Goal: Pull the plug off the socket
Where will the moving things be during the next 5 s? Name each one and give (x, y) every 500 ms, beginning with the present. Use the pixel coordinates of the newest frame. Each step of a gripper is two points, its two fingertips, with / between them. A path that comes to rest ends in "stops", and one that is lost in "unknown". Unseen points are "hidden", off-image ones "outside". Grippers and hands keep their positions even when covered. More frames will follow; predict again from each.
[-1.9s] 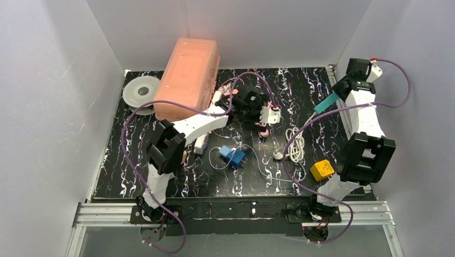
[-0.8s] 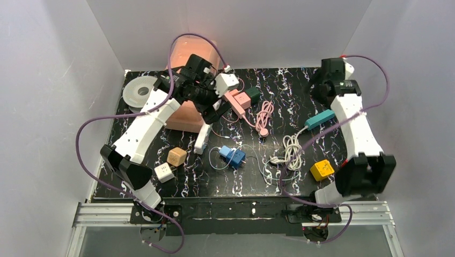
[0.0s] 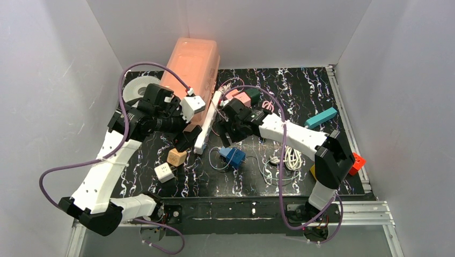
dark blue cube socket: (237, 158) (237, 160) (237, 160) (237, 161) hidden (230, 152) (222, 158) (219, 165) (217, 167) (216, 170) (220, 171)
light blue charger plug: (226, 152) (227, 153) hidden hidden (224, 141) (222, 145) (214, 149) (211, 157) (209, 160) (207, 162) hidden
robot's left gripper: (180, 125)/(194, 144) (180, 126)/(194, 145) (180, 127)/(194, 145) (179, 129)/(193, 148) (187, 136)/(195, 161) (199, 133)/(200, 162) (210, 146)/(203, 167) (214, 153)/(206, 168) (213, 151)/(208, 162) (212, 157)/(210, 161) (215, 159)/(212, 163)
robot's right gripper: (224, 144)/(239, 136) (227, 163)/(240, 152) (228, 162)/(242, 151) (230, 162)/(238, 154) (227, 153)/(236, 141) (227, 158)/(235, 145) (218, 162)/(225, 148) (215, 165)/(222, 152) (212, 169)/(219, 155) (211, 172)/(218, 158) (207, 170)/(216, 153)

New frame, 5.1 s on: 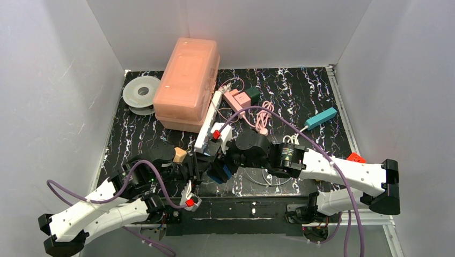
dark blue cube socket: (220, 171) (220, 166) (219, 166) (217, 164) (222, 163) (237, 169) (244, 168) hidden (312, 148) stops
light blue charger plug: hidden (210, 162) (209, 161) (208, 160) (208, 158) (210, 155) (210, 152) hidden hidden hidden hidden
robot's left gripper: (215, 159)/(212, 163) (214, 157)/(212, 161) (214, 157)/(211, 161) (213, 155)/(210, 159) (214, 155)/(212, 159) (216, 153)/(213, 156) (201, 138)/(200, 144) (186, 147)/(188, 153) (175, 151)/(178, 155) (171, 149)/(176, 153) (167, 149)/(173, 153)
robot's right gripper: (207, 171)/(216, 154) (216, 172)/(224, 154) (216, 177)/(219, 158) (211, 179)/(213, 165) (215, 177)/(217, 163) (233, 186)/(234, 171) (257, 151)/(269, 146) (296, 147)/(309, 155) (307, 147)/(318, 158) stops

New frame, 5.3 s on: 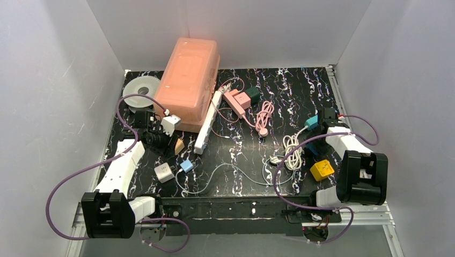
white power strip with coloured sockets: (208, 123) (208, 123) (208, 123) (208, 123) (209, 127) (213, 132) stops
pink power strip: (235, 103) (235, 103) (235, 103) (235, 104) (242, 111) (252, 122) (256, 126) stops
dark green cube adapter: (252, 94) (252, 94) (253, 94) (254, 94) (262, 103) (273, 116) (277, 122) stops
bundled pink power cord: (264, 118) (264, 118) (264, 119) (263, 120) (267, 133) (275, 147) (279, 150) stops
coiled white power cord: (292, 152) (292, 152) (292, 152) (292, 152) (293, 153) (295, 157) stops
thin pink charging cable: (227, 108) (227, 108) (227, 108) (227, 108) (229, 109) (234, 111) stops
robot's left gripper: (166, 150)/(174, 154) (165, 126)/(176, 134) (168, 116)/(184, 126) (168, 127)/(183, 139) (165, 132)/(181, 144) (165, 127)/(180, 140) (179, 126)/(193, 140) (215, 109)/(227, 122) (247, 111)/(256, 124) (249, 115)/(256, 128) (256, 124)/(251, 144)
robot's right gripper: (309, 145)/(318, 155) (312, 139)/(325, 152) (283, 104)/(301, 112) (245, 107)/(260, 107) (243, 121)/(248, 120) (255, 134)/(255, 134) (260, 151)/(268, 150) (270, 125)/(283, 129) (277, 122)/(288, 128) (272, 126)/(282, 132) (270, 130)/(281, 136)

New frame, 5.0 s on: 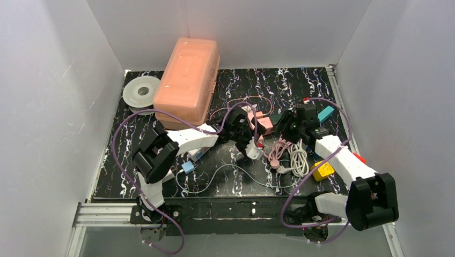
light blue charger plug: (188, 167) (188, 167) (188, 167) (188, 167) (187, 168) (184, 171) (183, 172) stops
white power strip with coloured sockets: (215, 134) (215, 134) (215, 134) (215, 134) (213, 136) (208, 138) (205, 137) (206, 134) stops
pink power strip: (257, 126) (257, 126) (257, 126) (257, 126) (260, 126) (261, 121) (255, 113) (252, 108) (249, 106) (247, 106) (242, 112)
dark green cube adapter: (277, 122) (277, 122) hidden hidden hidden (278, 110) (272, 100) (267, 96) (262, 94) (260, 95) (255, 104)
bundled pink power cord: (280, 149) (280, 149) (279, 150) (278, 151) (282, 155) (289, 153) (289, 149) (282, 150) (272, 151) (265, 152) (256, 155)
thin pink charging cable: (237, 112) (237, 112) (237, 112) (237, 112) (239, 113) (239, 111) (236, 107) (232, 107) (230, 107) (229, 107) (227, 110)
robot's left gripper: (264, 129)/(254, 145) (265, 127)/(254, 141) (223, 98)/(226, 117) (210, 98)/(219, 117) (214, 105)/(223, 122) (227, 110)/(236, 121) (233, 104)/(243, 115) (230, 88)/(238, 103) (231, 86)/(238, 99) (235, 90)/(235, 91) (234, 93)/(235, 94)
robot's right gripper: (272, 130)/(282, 136) (278, 128)/(288, 134) (257, 134)/(270, 136) (253, 136)/(262, 135) (263, 138)/(268, 136) (260, 133)/(263, 129) (258, 124)/(261, 120) (255, 122)/(258, 118) (251, 120)/(254, 117) (251, 120)/(253, 117) (243, 125)/(253, 116)

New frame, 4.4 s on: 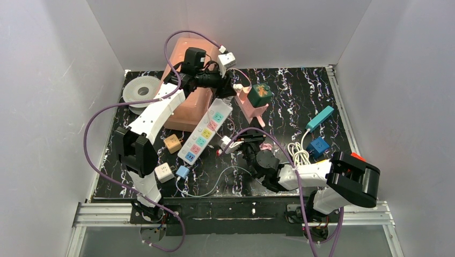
pink power strip: (248, 106) (243, 111) (238, 117) (235, 120) (235, 120) (237, 117) (242, 113) stops
dark green cube adapter: (260, 94) (256, 103) (251, 111) (249, 118) (248, 122) (248, 124) (247, 129) (247, 130) (246, 131) (243, 131) (240, 131)
bundled pink power cord: (267, 151) (257, 155) (248, 159) (246, 160) (249, 158) (251, 157) (252, 154) stops
thin pink charging cable: (229, 107) (227, 110) (225, 113) stops
robot's right gripper: (251, 120)/(253, 117) (247, 121)/(250, 118) (236, 133)/(251, 121) (260, 127)/(278, 116) (270, 120)/(287, 120) (272, 106)/(276, 111) (255, 81)/(257, 84) (243, 81)/(243, 81) (243, 86)/(240, 86) stops

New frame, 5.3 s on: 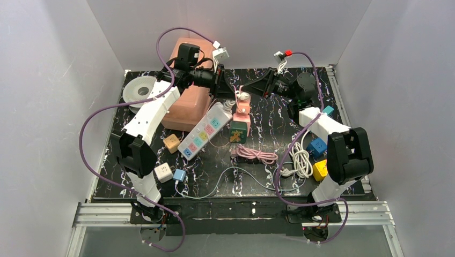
white power strip with coloured sockets: (205, 131) (206, 130) (209, 129) (214, 129) (220, 129) (230, 130) (235, 123) (230, 146) (227, 152) stops
pink power strip: (242, 115) (243, 115) (244, 116) (245, 120) (247, 123) (251, 157) (244, 187) (244, 192) stops
dark green cube adapter: (238, 132) (237, 130) (236, 129) (241, 132) (246, 135) (228, 172) (220, 191) (219, 195) stops
thin pink charging cable: (225, 116) (226, 118) (227, 120) (230, 123) (234, 126) (233, 137) (241, 138) (267, 136) (284, 135) (288, 138) (293, 135)
robot's left gripper: (238, 97)/(238, 97) (238, 98)/(238, 98) (243, 92)/(243, 92) (245, 91)/(244, 91) (247, 107)/(247, 107) (240, 109)/(239, 110) (242, 92)/(241, 92) (250, 71)/(243, 77) (233, 47)/(242, 52) (219, 93)/(227, 107) (218, 139)/(216, 157)
robot's right gripper: (242, 87)/(243, 86) (242, 88)/(244, 87) (248, 83)/(250, 82) (249, 81)/(252, 79) (253, 84)/(260, 84) (262, 93)/(270, 94) (263, 113)/(273, 114) (264, 122)/(276, 122) (268, 110)/(281, 113) (281, 96)/(298, 103) (298, 114)/(318, 121)

